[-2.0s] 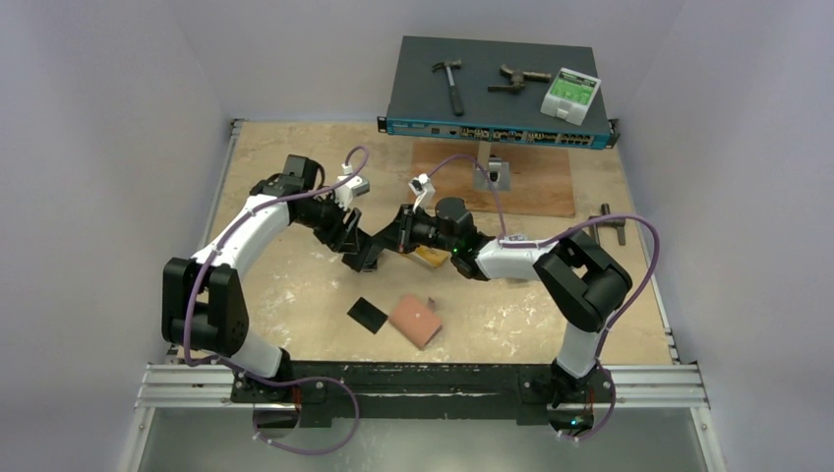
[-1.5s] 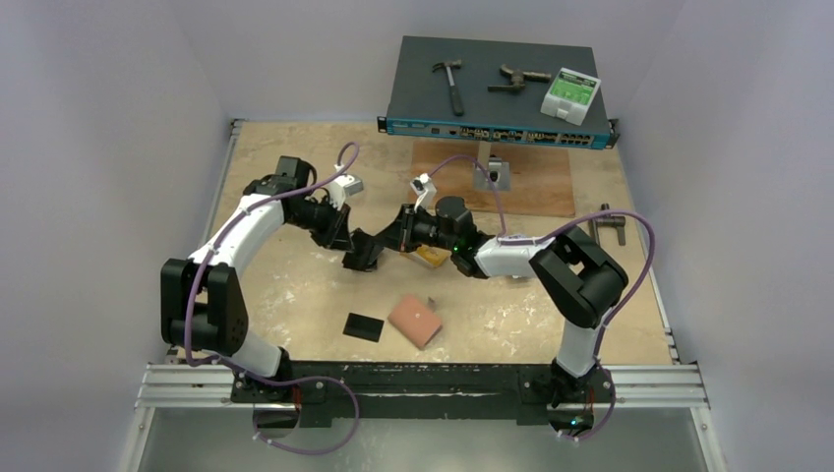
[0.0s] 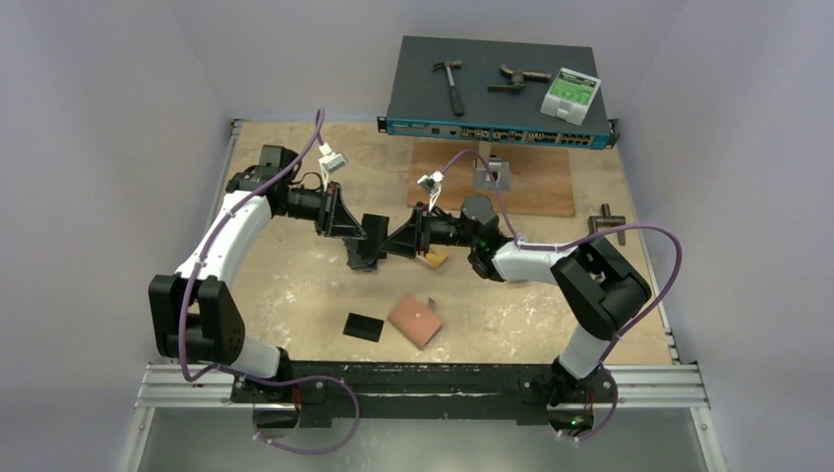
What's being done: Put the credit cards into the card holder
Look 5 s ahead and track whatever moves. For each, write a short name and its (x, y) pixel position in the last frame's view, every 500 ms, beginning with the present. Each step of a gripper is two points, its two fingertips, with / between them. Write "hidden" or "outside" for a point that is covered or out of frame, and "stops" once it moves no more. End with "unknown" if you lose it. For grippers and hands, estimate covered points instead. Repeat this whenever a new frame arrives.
black credit card: (373, 236) (373, 238) (373, 241) (363, 257) (349, 283) (343, 300) stops
black credit card with chip: (374, 236) (374, 237) (374, 240) (376, 245) (379, 244) (378, 235) (374, 228) (374, 227) (389, 238) (429, 266) (453, 291)
robot's left gripper: (367, 234)/(367, 234) (366, 234)/(366, 234) (366, 237)/(366, 237) (364, 238)/(365, 239) (349, 226)/(360, 239) (364, 235)/(369, 243) (370, 229)/(370, 229) (369, 229)/(369, 229) (364, 237)/(368, 247) (392, 285)/(380, 323) (412, 284)/(402, 320)
robot's right gripper: (378, 247)/(381, 244) (381, 250)/(381, 249) (386, 254)/(386, 253) (389, 255)/(389, 255) (395, 257)/(396, 256) (390, 243)/(391, 242) (385, 239)/(386, 238) (377, 233)/(378, 231) (384, 234)/(384, 233) (436, 275)/(437, 275) (453, 290)/(455, 290)

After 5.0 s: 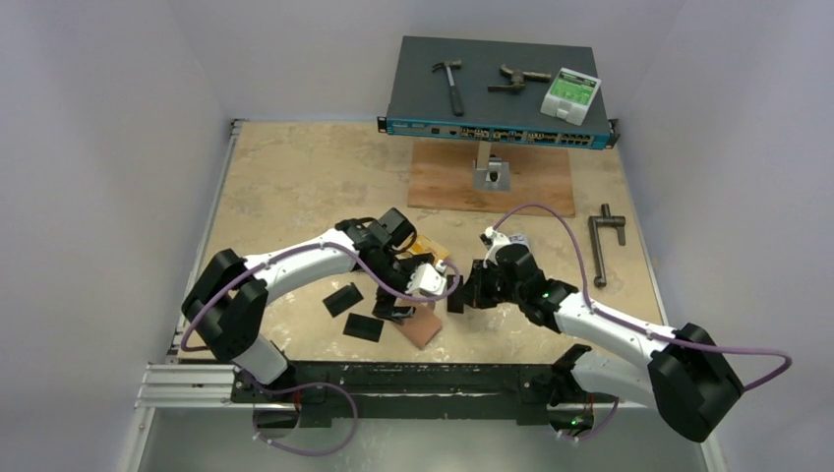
black credit card with chip: (455, 293) (455, 289) (457, 289) (459, 291) (465, 285) (463, 284) (456, 281) (446, 277) (433, 273) (429, 271) (435, 276)
brown leather card holder: (416, 321) (415, 322) (412, 327) (413, 334) (436, 299) (446, 284) (446, 284) (443, 287) (439, 289) stops
robot's left gripper: (418, 288)/(404, 324) (421, 294)/(400, 322) (415, 310)/(406, 319) (412, 316)/(411, 317) (450, 278)/(449, 279) (417, 311)/(416, 311) (420, 245)/(421, 258) (417, 253)/(431, 272) (410, 266)/(428, 286) (408, 270)/(424, 290) (412, 277)/(418, 285)
robot's right gripper: (456, 296)/(457, 296) (456, 293)/(458, 293) (458, 293)/(460, 293) (460, 293)/(462, 293) (468, 285)/(470, 285) (464, 290)/(466, 289) (455, 282)/(457, 282) (447, 282)/(449, 281) (433, 274)/(434, 274) stops

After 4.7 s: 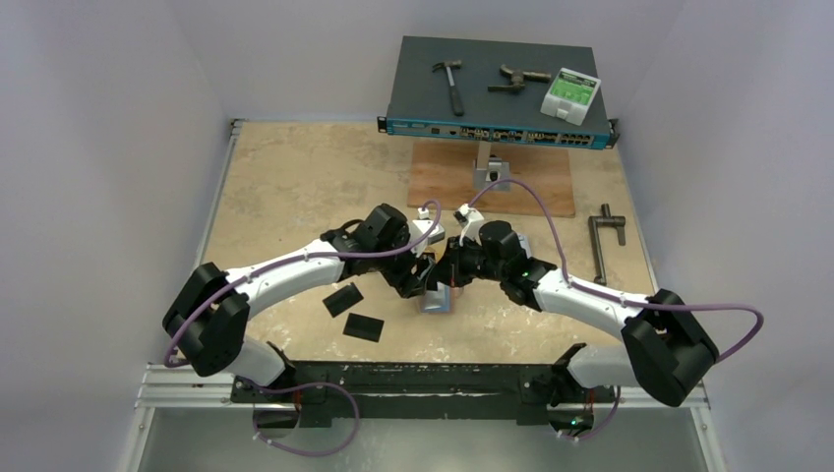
black credit card with chip: (429, 271) (438, 279) (452, 286) (456, 288) (454, 287) (452, 288) (453, 289) (453, 289) (453, 289) (453, 284) (461, 270)
brown leather card holder: (439, 289) (434, 292) (431, 295) (430, 296) (429, 297) (429, 298) (429, 300) (428, 300) (427, 300) (425, 299) (428, 274)
robot's left gripper: (411, 274)/(424, 291) (413, 278)/(416, 282) (413, 280)/(416, 283) (413, 282)/(415, 284) (413, 283)/(415, 286) (413, 284)/(416, 287) (414, 285)/(416, 287) (415, 286)/(417, 288) (415, 287)/(417, 289) (406, 287)/(410, 291) (405, 289)/(406, 290)
robot's right gripper: (428, 274)/(429, 273) (439, 282)/(441, 282) (457, 291)/(458, 291) (456, 290)/(458, 289) (454, 290)/(456, 290) (453, 290)/(455, 290) (453, 292)/(455, 292) (455, 294)/(456, 294) (455, 296)/(456, 295) (454, 286)/(456, 286) (456, 283)/(458, 283)

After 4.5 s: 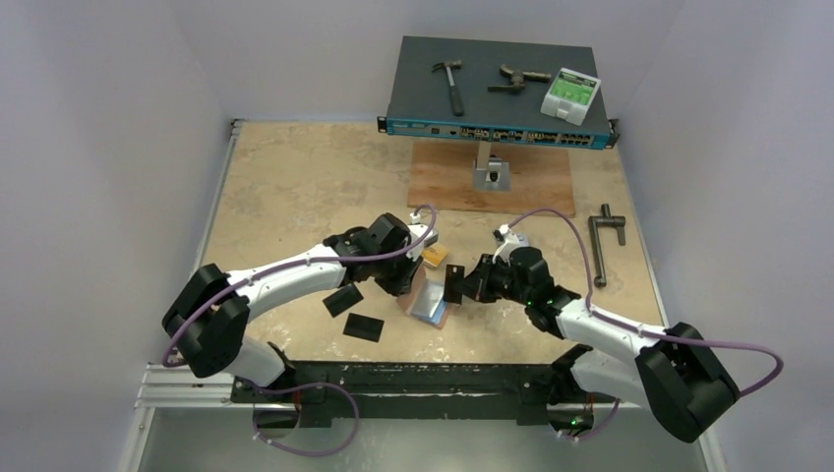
black credit card with chip: (453, 284) (461, 270) (468, 256) (475, 249) (470, 258) (467, 263) stops
brown leather card holder: (425, 299) (428, 273) (431, 248) (432, 221) stops
robot's left gripper: (406, 287)/(410, 291) (405, 289)/(406, 290) (424, 252)/(425, 253) (407, 212)/(408, 214) (411, 215)/(412, 216) stops
robot's right gripper: (454, 286)/(456, 286) (456, 283)/(458, 283) (474, 250)/(475, 250) (478, 251)/(478, 250) (472, 260)/(473, 258) (470, 265)/(470, 264) stops

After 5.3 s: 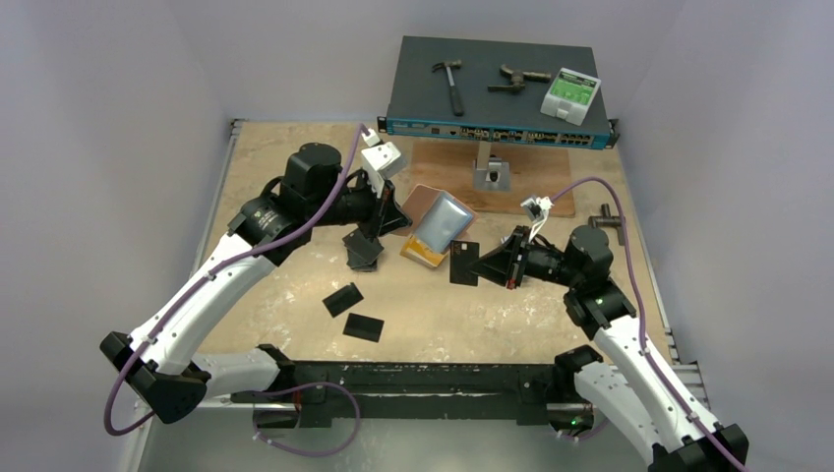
black credit card with chip: (464, 263) (463, 261) (463, 259) (465, 264) (465, 265) (464, 263) (462, 260) (459, 256) (444, 250) hidden hidden
brown leather card holder: (435, 222) (435, 223) (434, 224) (434, 227) (434, 227) (434, 227) (435, 227) (435, 227) (435, 226) (433, 235) (441, 257)
robot's left gripper: (411, 219)/(412, 221) (411, 222)/(412, 223) (411, 223)/(412, 224) (411, 224)/(412, 225) (411, 224)/(412, 225) (410, 224)/(411, 225) (411, 224)/(411, 225) (411, 224)/(412, 226) (413, 226)/(414, 227) (421, 244)/(423, 247) (431, 264)/(432, 265)
robot's right gripper: (467, 266)/(467, 265) (465, 262)/(465, 261) (465, 262)/(466, 261) (467, 265)/(468, 264) (468, 268)/(469, 267) (468, 268)/(469, 267) (467, 269)/(468, 268) (464, 264)/(465, 263) (441, 253)/(441, 252) (438, 248)/(439, 247) (443, 268)/(444, 267)

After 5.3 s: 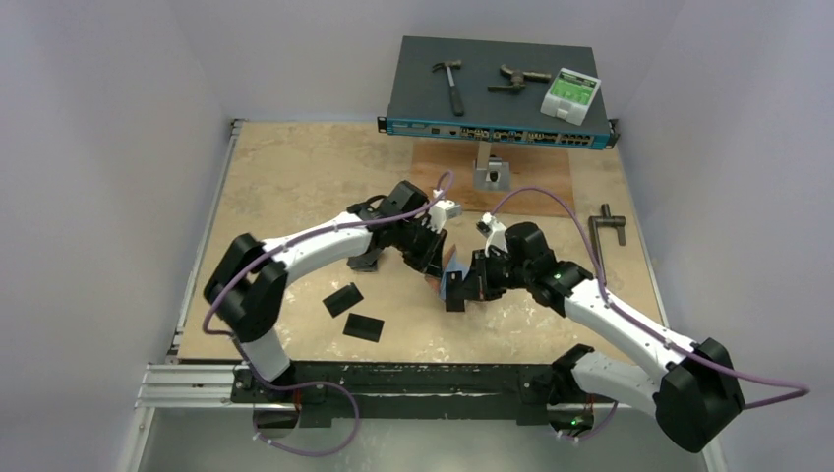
brown leather card holder: (451, 274) (459, 293) (449, 280) (447, 280) (444, 280) (447, 277) (449, 273) stops
robot's left gripper: (443, 277)/(444, 277) (445, 296)/(448, 298) (433, 291)/(446, 302) (431, 289)/(442, 297) (423, 292)/(430, 296) (421, 293)/(426, 295) (422, 286)/(434, 292) (436, 268)/(449, 275) (436, 267)/(447, 272) stops
robot's right gripper: (455, 294)/(456, 294) (459, 311)/(460, 310) (451, 304)/(453, 304) (446, 300)/(448, 299) (444, 295)/(446, 295) (451, 291)/(453, 291) stops

